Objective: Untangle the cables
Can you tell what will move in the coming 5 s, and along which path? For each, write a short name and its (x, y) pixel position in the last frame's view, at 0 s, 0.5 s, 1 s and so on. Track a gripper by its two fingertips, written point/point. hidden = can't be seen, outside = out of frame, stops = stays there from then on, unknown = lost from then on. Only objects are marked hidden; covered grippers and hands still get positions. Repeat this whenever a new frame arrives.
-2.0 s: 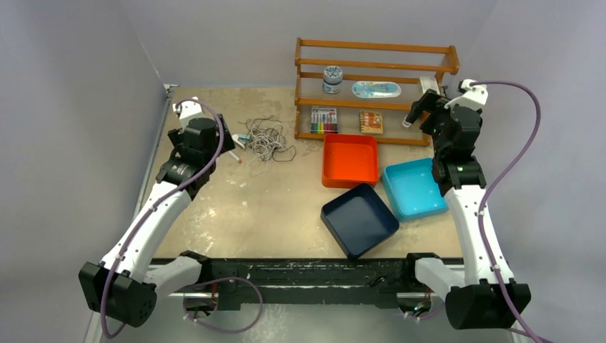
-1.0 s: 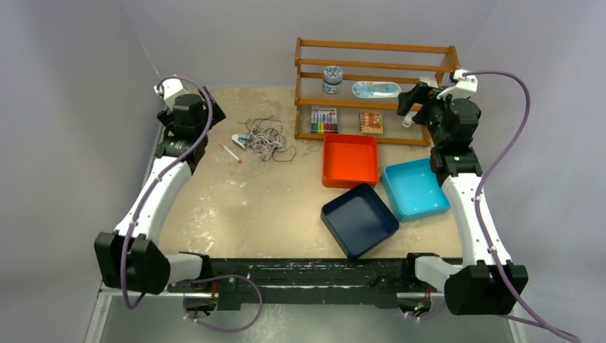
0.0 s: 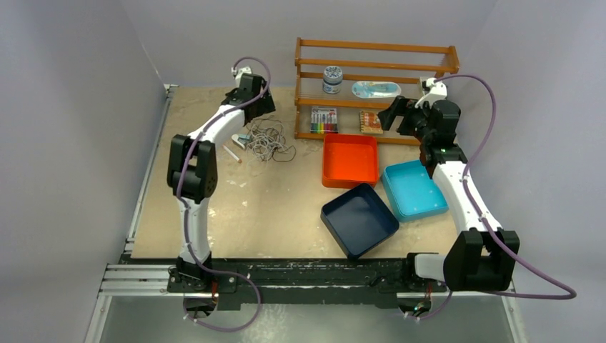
brown cable: (269, 139) (272, 146) (278, 160) (279, 169) stops
white cable: (266, 141) (268, 148) (272, 164) (274, 173) stops
black cable: (271, 142) (273, 149) (279, 164) (281, 174) stops
white cable: (266, 141) (268, 148) (272, 164) (274, 173) stops
robot's left gripper: (245, 115)/(269, 108) (259, 130)/(275, 127) (267, 151)/(277, 151) (256, 159)/(273, 158) (235, 155)/(257, 149) stops
robot's right gripper: (380, 113)/(405, 116) (377, 116)/(401, 117) (376, 117)/(400, 118) (377, 116)/(400, 119) (347, 121)/(370, 116) (302, 155)/(318, 142) (301, 155)/(315, 140) (292, 161)/(300, 149) (299, 175)/(305, 163) (299, 180)/(304, 166) (297, 178)/(301, 160)

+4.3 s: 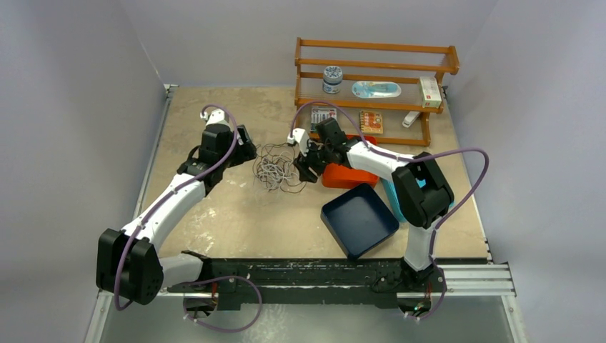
robot's left gripper: (234, 154)/(254, 148) (234, 154)/(255, 148) (234, 154)/(254, 148) (234, 154)/(254, 148) (234, 154)/(254, 148) (233, 151)/(253, 145) (250, 143)/(267, 141) (265, 149)/(278, 152) (274, 156)/(284, 159) (287, 150)/(289, 150) (286, 139)/(287, 139)
robot's right gripper: (300, 179)/(306, 166) (298, 176)/(302, 159) (298, 187)/(301, 171) (298, 181)/(299, 174) (296, 177)/(296, 177) (296, 162)/(296, 162) (294, 153)/(294, 153) (292, 151)/(292, 151) (291, 149)/(291, 149) (293, 155)/(293, 155) (295, 155)/(299, 148)

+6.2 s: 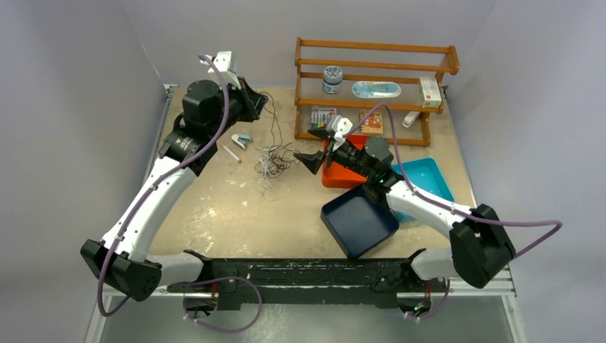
brown cable: (274, 135) (273, 132) (269, 119) (243, 95) (216, 76) (226, 65) (246, 90) (265, 115) (280, 132) (287, 137) (292, 144)
white cable: (271, 165) (271, 168) (271, 166) (264, 171) (253, 172) stops
black cable: (276, 161) (279, 165) (281, 159) (280, 165) (274, 174) (275, 178) stops
white cable: (269, 167) (270, 171) (270, 170) (263, 175) (251, 175) stops
robot's left gripper: (265, 97)/(267, 97) (263, 88)/(264, 88) (250, 52)/(252, 52) (206, 13)/(208, 12) outside outside (229, 26)/(230, 26) (255, 66)/(257, 67) (275, 91)/(276, 92) (283, 98)/(284, 99) (284, 104)/(285, 106)
robot's right gripper: (293, 153)/(306, 131) (271, 134)/(281, 109) (251, 132)/(255, 120) (252, 155)/(255, 144) (257, 174)/(260, 164) (260, 173)/(265, 157) (281, 168)/(290, 144) (289, 141)/(303, 110) (280, 129)/(292, 97) (275, 131)/(283, 109) (282, 124)/(282, 124)

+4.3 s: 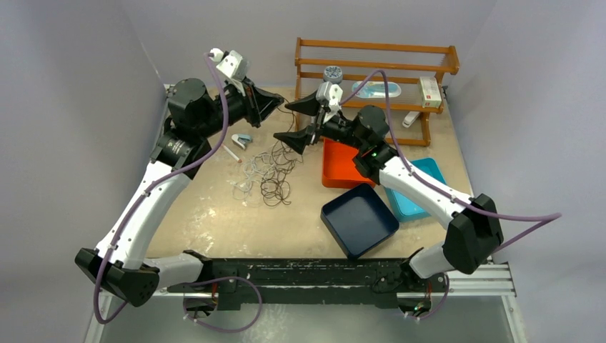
brown cable: (286, 136) (289, 139) (298, 152) (308, 131) (359, 110) (374, 129) (369, 143) (362, 142) (356, 146) (353, 158) (350, 165)
robot's left gripper: (282, 97)/(283, 98) (283, 102)/(284, 103) (286, 112)/(292, 117) (282, 111)/(295, 123) (281, 116)/(296, 128) (273, 119)/(292, 127) (261, 121)/(282, 125) (258, 125)/(279, 127) (254, 129)/(275, 131) stops
robot's right gripper: (274, 133)/(284, 106) (279, 122)/(280, 120) (289, 130)/(289, 130) (306, 110)/(306, 110) (349, 97)/(349, 97) (372, 105)/(372, 105) (371, 116)/(371, 116) (365, 116)/(365, 116) (357, 114)/(357, 114) (343, 148)/(344, 148) (335, 154)/(345, 152)

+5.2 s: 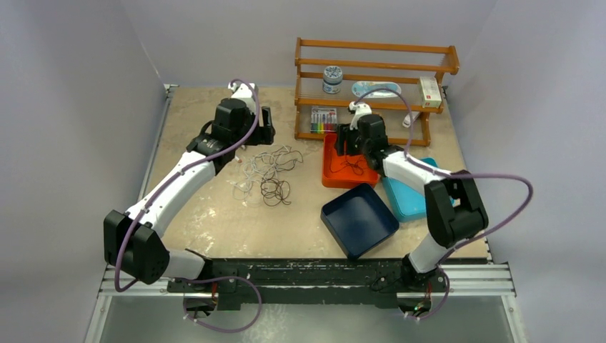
white cable: (257, 171) (257, 171) (257, 171) (257, 171) (257, 171) (255, 165) (254, 157) (255, 152) (259, 142) (251, 110) (217, 71)
robot's left gripper: (252, 130)/(274, 131) (252, 152)/(271, 150) (254, 166)/(267, 164) (259, 159)/(265, 159) (259, 159)/(260, 159) (253, 121)/(255, 120) (254, 97)/(256, 97) (261, 89)/(262, 90) (263, 79)/(265, 79) (235, 21)/(237, 21) outside
robot's right gripper: (336, 145)/(350, 142) (337, 120)/(354, 114) (331, 134)/(345, 128) (331, 134)/(344, 128) (333, 140)/(346, 134) (333, 140)/(351, 130) (324, 132)/(343, 114) (292, 126)/(309, 98) (253, 127)/(260, 106) (246, 145)/(249, 138) (255, 164)/(257, 159)

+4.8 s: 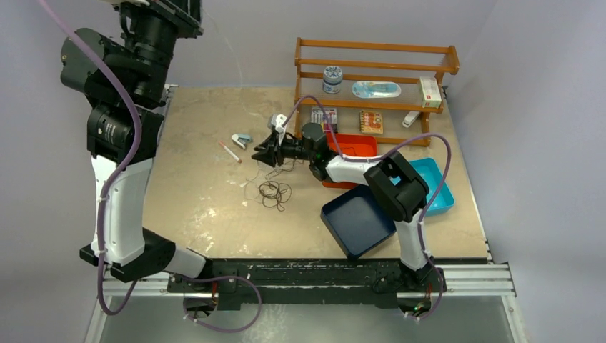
white cable: (238, 81) (176, 52) (242, 75) (228, 83) (265, 100) (255, 101) (262, 103) (270, 102) (294, 90) (311, 99) (354, 114)
robot's left gripper: outside outside outside (231, 26)/(233, 26) (251, 44)/(252, 44) (257, 46)/(259, 46) (261, 46)/(262, 46) (263, 52)/(264, 52) (250, 71)/(261, 71) (252, 90)/(264, 90) (254, 106)/(267, 105)
robot's right gripper: (252, 156)/(254, 150) (260, 176)/(262, 170) (264, 152)/(270, 134) (287, 139)/(299, 122) (274, 115)/(285, 95) (262, 108)/(270, 93) (267, 101)/(271, 94) (270, 97)/(270, 97) (299, 79)/(299, 79) (322, 78)/(322, 78) (355, 95)/(355, 95)

